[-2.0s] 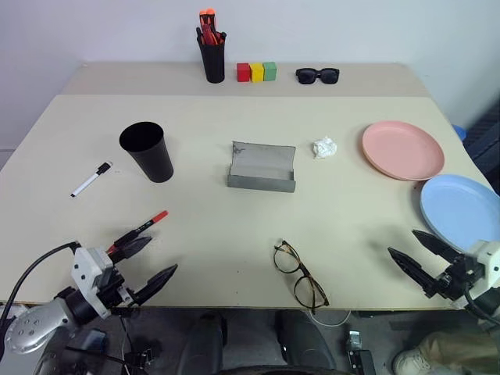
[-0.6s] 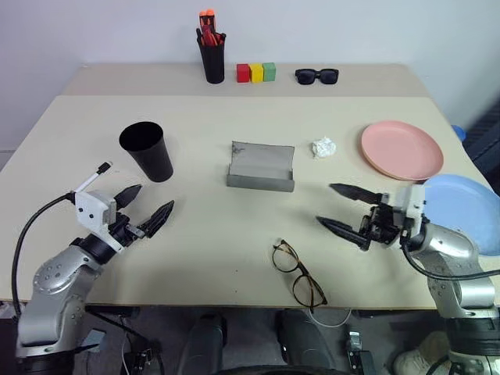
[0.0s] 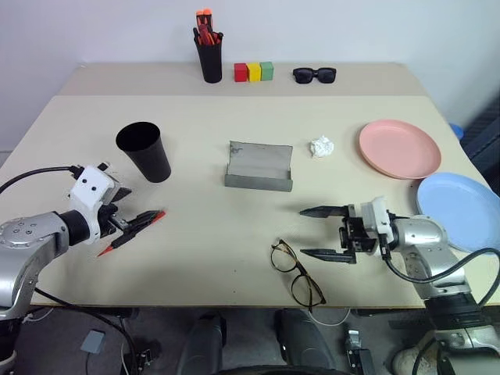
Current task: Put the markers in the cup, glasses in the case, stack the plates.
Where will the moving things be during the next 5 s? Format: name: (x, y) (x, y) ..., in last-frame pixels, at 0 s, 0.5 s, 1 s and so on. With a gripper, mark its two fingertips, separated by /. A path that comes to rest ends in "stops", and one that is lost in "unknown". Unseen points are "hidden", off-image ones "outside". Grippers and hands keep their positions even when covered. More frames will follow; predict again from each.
red-capped black marker: (133, 232) (133, 232) (133, 232) (133, 232) (133, 232) (141, 208) (160, 103) (100, 59) (112, 83) (124, 106) (143, 143)
left gripper: (132, 191)/(162, 211) (120, 205)/(145, 230) (105, 223)/(129, 247) (114, 227)/(136, 251) (128, 222)/(144, 239) (142, 206)/(146, 210) (159, 109)/(165, 113) (104, 66)/(110, 68) (114, 88)/(120, 89) (124, 110)/(130, 111) (97, 116)/(139, 120)
right gripper: (298, 213)/(300, 251) (291, 212)/(292, 249) (286, 206)/(286, 244) (285, 205)/(284, 242) (285, 203)/(282, 239) (287, 197)/(283, 232) (293, 174)/(284, 205) (292, 162)/(281, 193) (292, 161)/(282, 190) (293, 159)/(282, 188) (293, 157)/(281, 186)

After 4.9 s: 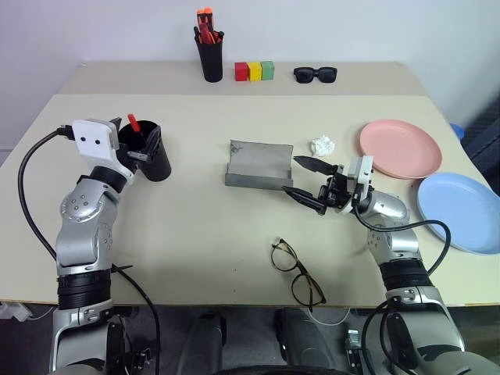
black-capped white marker: hidden (90, 179) (90, 179) (90, 179) (89, 183) (88, 187) (47, 80) (93, 74) (129, 74) (128, 91) (139, 129)
left gripper: (120, 118)/(159, 126) (5, 107)/(55, 99) (30, 162)/(62, 175) (62, 162)/(83, 180) (74, 171)/(87, 182) (85, 179)/(91, 183) (44, 77)/(51, 78) (90, 68)/(96, 68) (125, 66)/(131, 66) (124, 82)/(130, 83) (120, 100)/(144, 103)
right gripper: (293, 158)/(281, 187) (291, 153)/(280, 183) (285, 156)/(274, 184) (284, 158)/(273, 185) (287, 158)/(276, 186) (290, 159)/(278, 186) (292, 154)/(279, 182) (294, 156)/(282, 187) (294, 160)/(284, 193) (289, 168)/(282, 202) (288, 169)/(281, 203)

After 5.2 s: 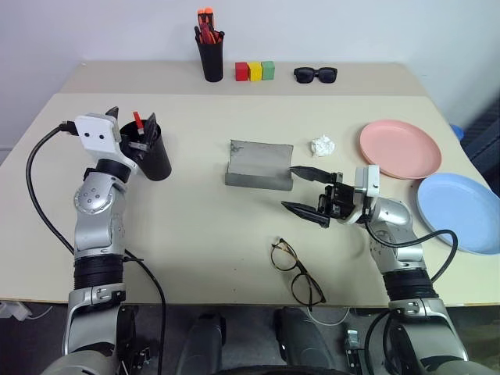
grey glasses case: (260, 166) (260, 166) (260, 166) (264, 166) (280, 166) (282, 164) (282, 164) (278, 164) (270, 177) (262, 192) (260, 189)
left gripper: (117, 107)/(154, 112) (147, 87)/(185, 98) (220, 123)/(232, 156) (233, 165)/(234, 192) (245, 171)/(246, 184) (250, 162)/(252, 172) (265, 160)/(265, 185) (258, 177)/(260, 183) (247, 192)/(248, 198) (239, 208)/(242, 216) (239, 204)/(241, 216)
right gripper: (289, 168)/(281, 202) (302, 158)/(289, 185) (329, 190)/(313, 213) (334, 192)/(316, 214) (336, 186)/(316, 208) (337, 185)/(316, 206) (338, 180)/(317, 203) (342, 186)/(321, 207) (345, 186)/(324, 207) (350, 191)/(330, 213) (353, 196)/(334, 219)

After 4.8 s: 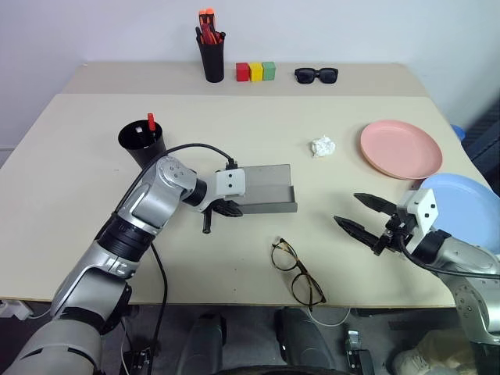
tortoiseshell eyeglasses: (298, 274) (298, 274) (298, 274) (298, 274) (298, 274) (298, 274) (293, 276) (292, 277) (291, 281) (288, 287) (287, 291)
left gripper: (240, 206)/(243, 215) (237, 201)/(239, 217) (239, 198)/(239, 224) (248, 213)/(244, 239) (244, 225)/(239, 250) (240, 236)/(235, 260) (242, 240)/(236, 265) (243, 242)/(238, 267) stops
right gripper: (353, 194)/(334, 216) (352, 199)/(334, 223) (342, 214)/(329, 241) (335, 249)/(329, 281) (321, 258)/(321, 290) (307, 266)/(313, 299) (297, 267)/(306, 298) (292, 268)/(302, 296) (291, 273)/(299, 294) (291, 281)/(296, 292) (291, 286)/(294, 291)

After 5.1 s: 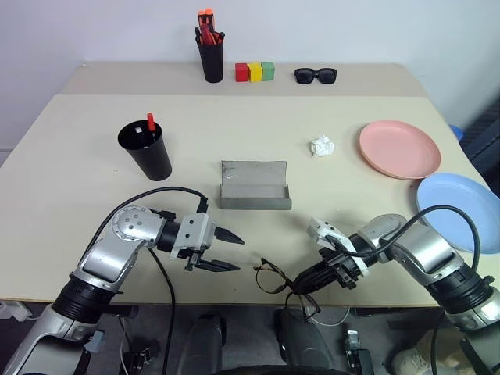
grey glasses case: (255, 186) (255, 186) (255, 186) (254, 185) (255, 185) (260, 186) (264, 187) stops
tortoiseshell eyeglasses: (287, 291) (296, 244) (291, 205) (273, 186) (263, 175) (266, 180) (269, 185) (263, 192) stops
left gripper: (245, 243)/(241, 269) (240, 228)/(242, 251) (230, 206)/(238, 226) (220, 204)/(232, 222) (215, 204)/(228, 222) (214, 204)/(227, 220) (213, 203)/(227, 219) (212, 200)/(226, 217) (207, 192)/(221, 206) (206, 175)/(212, 180) (211, 140)/(214, 144)
right gripper: (291, 286)/(294, 291) (302, 243)/(304, 249) (298, 207)/(300, 212) (278, 189)/(281, 193) (267, 178)/(270, 182) (271, 182)/(274, 186) (274, 186)/(277, 189) (276, 171)/(283, 194) (292, 137)/(287, 169) (331, 168)/(309, 190) (333, 189)/(308, 212)

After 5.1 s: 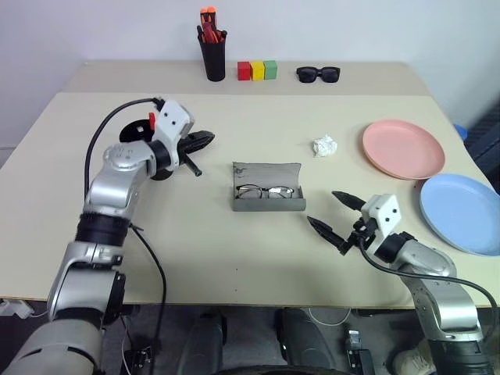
blue plate: (465, 213) (465, 213) (465, 213) (465, 213) (465, 213) (465, 213) (465, 202) (466, 174) (440, 147) (405, 142) (392, 148)
left gripper: (212, 133)/(215, 136) (227, 132)/(230, 136) (241, 161)/(243, 165) (252, 173)/(254, 178) (279, 173)/(284, 187) (314, 175)/(321, 207) (314, 180)/(320, 217) (312, 180)/(319, 217) (306, 179)/(315, 215) (293, 175)/(304, 208) (273, 166)/(291, 195)
right gripper: (331, 192)/(307, 216) (356, 179)/(330, 208) (358, 182)/(331, 211) (377, 176)/(346, 198) (413, 179)/(377, 189) (437, 202)/(402, 204) (432, 205)/(404, 205) (430, 175)/(416, 177) (404, 150)/(398, 153) (368, 149)/(360, 155) (330, 138)/(309, 156)

